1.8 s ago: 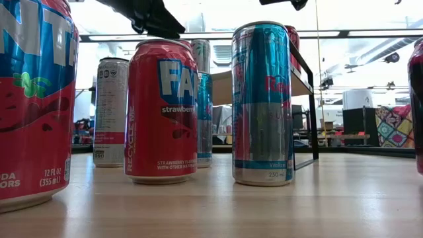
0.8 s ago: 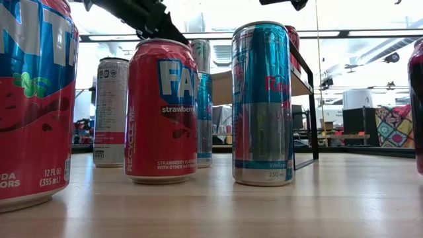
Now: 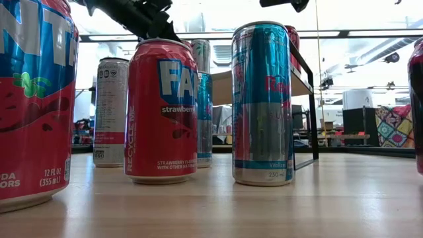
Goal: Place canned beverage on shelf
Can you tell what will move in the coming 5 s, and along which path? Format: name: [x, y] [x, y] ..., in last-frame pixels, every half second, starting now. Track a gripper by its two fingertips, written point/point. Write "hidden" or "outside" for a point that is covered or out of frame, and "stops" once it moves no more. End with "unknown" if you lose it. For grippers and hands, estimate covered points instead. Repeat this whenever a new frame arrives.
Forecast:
robot's left gripper: [182, 54]/[188, 54] [177, 54]/[182, 54] [171, 55]/[176, 55] [170, 54]/[175, 55] [166, 44]/[171, 43] [159, 24]/[164, 19] [158, 16]/[157, 12] [165, 44]/[165, 44] [165, 60]/[165, 60] [161, 67]/[161, 67] [162, 67]/[162, 67]
robot's right gripper: [259, 4]/[259, 4] [259, 4]/[259, 4] [258, 4]/[259, 4] [259, 8]/[259, 8] [259, 7]/[259, 7] [258, 6]/[258, 6] [258, 6]/[258, 6] [259, 9]/[259, 9] [259, 9]/[259, 9] [259, 13]/[259, 13] [259, 13]/[259, 13]

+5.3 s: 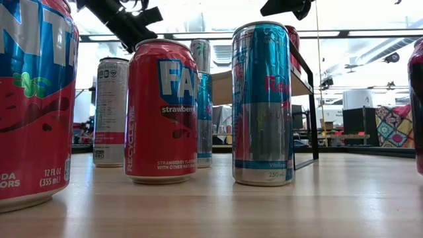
robot's left gripper: [164, 67]/[164, 67] [168, 71]/[168, 71] [163, 43]/[163, 43] [159, 11]/[159, 11] [157, 10]/[157, 10] [159, 13]/[159, 13] [160, 16]/[160, 16] [167, 28]/[167, 28] [167, 30]/[167, 30] [168, 27]/[168, 27] [168, 25]/[168, 25]
robot's right gripper: [259, 13]/[259, 13] [260, 13]/[260, 13] outside outside outside outside outside outside outside [333, 6]/[333, 6] [408, 1]/[408, 1]

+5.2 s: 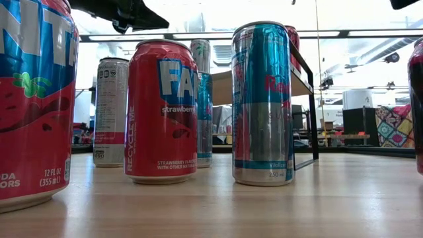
red Coca-Cola can: [422, 108] [422, 108] [422, 108] [422, 108] [422, 108] [422, 109] [422, 110] [416, 99] [399, 69] [393, 68] [394, 68]
robot's left gripper: [168, 24]/[168, 24] [169, 18]/[169, 18] stops
robot's right gripper: outside outside outside outside outside/[420, 68] outside/[415, 79] outside/[419, 93] outside/[412, 77] [404, 28]/[382, 49] [387, 41]/[367, 58] [390, 39]/[369, 57]

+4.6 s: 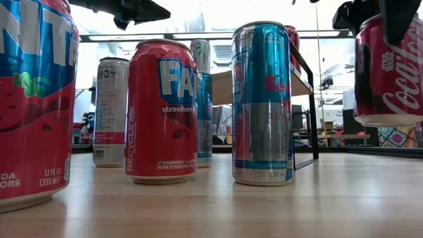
red Coca-Cola can: [393, 69] [395, 68] [403, 74] [402, 96] [398, 112] [393, 116] stops
robot's left gripper: [170, 15]/[170, 15] [170, 15]/[170, 15] [170, 15]/[170, 15] [170, 15]/[170, 15] [170, 15]/[170, 15] [170, 15]/[170, 15] [170, 13]/[170, 13] [170, 10]/[170, 10] [170, 3]/[170, 3] outside outside
robot's right gripper: [389, 41]/[368, 58] [387, 40]/[370, 57] [389, 48]/[391, 63] [391, 79]/[386, 84] [386, 85]/[381, 90] [380, 69]/[376, 81] [352, 31]/[348, 50] [355, 15]/[342, 40] [372, 32]/[353, 57] [380, 26]/[348, 49] [358, 11]/[336, 38]

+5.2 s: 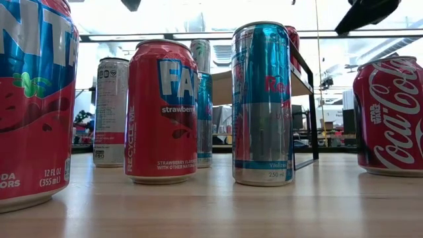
red Coca-Cola can: [393, 116] [393, 116] [393, 116] [393, 116] [393, 116] [392, 116] [390, 116] [390, 114] [390, 108] [388, 97] [383, 68]
robot's right gripper: [360, 3]/[336, 29] outside/[367, 31] [403, 24]/[371, 52] [405, 24]/[374, 53] [406, 57]/[376, 77] [407, 82]/[377, 100] [403, 83]/[378, 99] [402, 78]/[377, 95] [399, 72]/[375, 90] [398, 57]/[373, 80] [393, 21]/[368, 54]

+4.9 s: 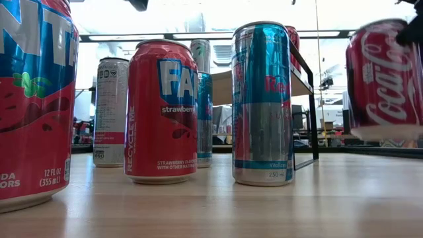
red Coca-Cola can: [385, 80] [376, 21] [370, 2] hidden hidden hidden hidden [208, 0] [204, 19] [201, 33] [201, 42]
robot's right gripper: [394, 37]/[370, 66] outside/[362, 8] outside outside outside outside outside outside outside/[214, 7] [195, 15]/[210, 27] [199, 27]/[214, 37]

